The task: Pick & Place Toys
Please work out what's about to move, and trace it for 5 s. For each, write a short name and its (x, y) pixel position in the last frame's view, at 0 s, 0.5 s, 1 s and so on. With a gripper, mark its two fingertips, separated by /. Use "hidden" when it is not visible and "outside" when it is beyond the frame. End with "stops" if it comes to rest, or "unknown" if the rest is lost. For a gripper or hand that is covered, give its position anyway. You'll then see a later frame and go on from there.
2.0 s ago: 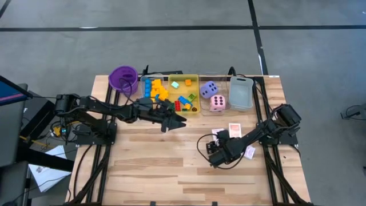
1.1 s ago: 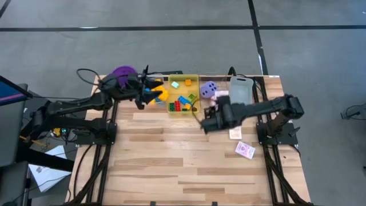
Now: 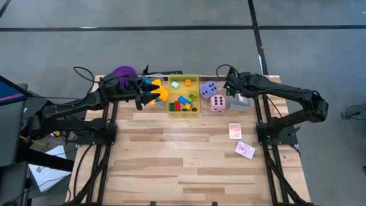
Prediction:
robot's left gripper: (160, 87)/(161, 94) (160, 88)/(161, 95) (163, 90)/(165, 96) (168, 97)/(170, 102) (169, 100)/(170, 105) stops
robot's right gripper: (236, 89)/(251, 88) (226, 101)/(241, 100) (227, 128)/(242, 127) (229, 137)/(245, 138) (232, 139)/(247, 141) (229, 139)/(243, 141) (227, 134)/(242, 136) (227, 132)/(239, 134) (224, 130)/(236, 131) (230, 105)/(243, 107) (239, 86)/(252, 87)

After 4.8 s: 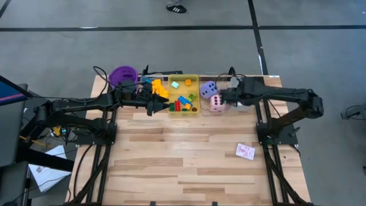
robot's left gripper: (169, 101)/(170, 106) (169, 101)/(170, 106) (169, 101)/(170, 106) (169, 101)/(170, 106) (170, 105)/(171, 109) (171, 114)/(173, 116) (171, 115)/(173, 118) (171, 115)/(173, 118) (171, 116)/(173, 118) (171, 112)/(173, 116) (170, 102)/(172, 107)
robot's right gripper: (239, 92)/(251, 93) (236, 85)/(252, 86) (224, 105)/(240, 106) (228, 149)/(244, 146) (234, 162)/(243, 150) (242, 159)/(248, 146) (244, 158)/(249, 146) (241, 160)/(246, 149) (238, 156)/(244, 148) (220, 135)/(229, 130) (225, 106)/(236, 106)

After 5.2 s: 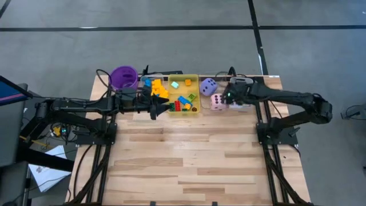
robot's left gripper: (169, 101)/(172, 106) (169, 101)/(172, 106) (170, 100)/(172, 104) (171, 98)/(172, 102) (164, 122)/(157, 134) (156, 126)/(152, 135) (153, 127)/(149, 135) (155, 117)/(152, 123) (155, 119)/(153, 126) stops
robot's right gripper: (229, 99)/(240, 100) (238, 91)/(250, 90) (218, 93)/(229, 86) (225, 126)/(229, 116) (234, 143)/(231, 127) (252, 146)/(242, 129) (242, 141)/(236, 127) (233, 134)/(229, 122) (229, 128)/(228, 116) stops

